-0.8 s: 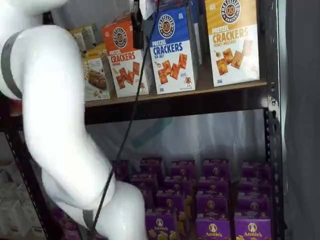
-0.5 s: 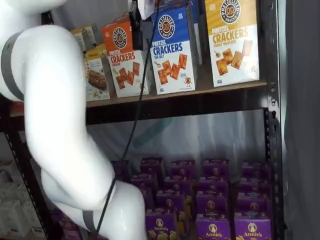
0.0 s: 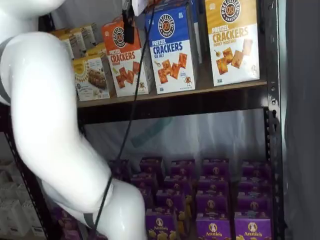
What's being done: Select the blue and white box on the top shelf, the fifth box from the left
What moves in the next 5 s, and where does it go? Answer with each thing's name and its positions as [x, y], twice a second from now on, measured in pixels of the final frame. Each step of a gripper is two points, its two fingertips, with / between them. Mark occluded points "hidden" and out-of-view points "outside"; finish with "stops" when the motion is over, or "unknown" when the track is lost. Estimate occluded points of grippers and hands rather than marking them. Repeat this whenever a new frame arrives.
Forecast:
blue and white pretzel crackers box: [173, 49] [173, 49] [173, 49] [173, 49] [173, 49] [172, 49] [172, 49] [172, 49] [170, 49] [164, 53] [158, 62]
robot gripper: [129, 43]/[137, 39] [132, 30]/[139, 28] [143, 20]/[149, 19] [150, 22]/[155, 21] [155, 27]/[161, 24] [158, 30]/[163, 27] [159, 32]/[164, 29] [160, 34]/[164, 31] [158, 33]/[163, 31] [152, 34]/[158, 33] [145, 44]/[151, 41]

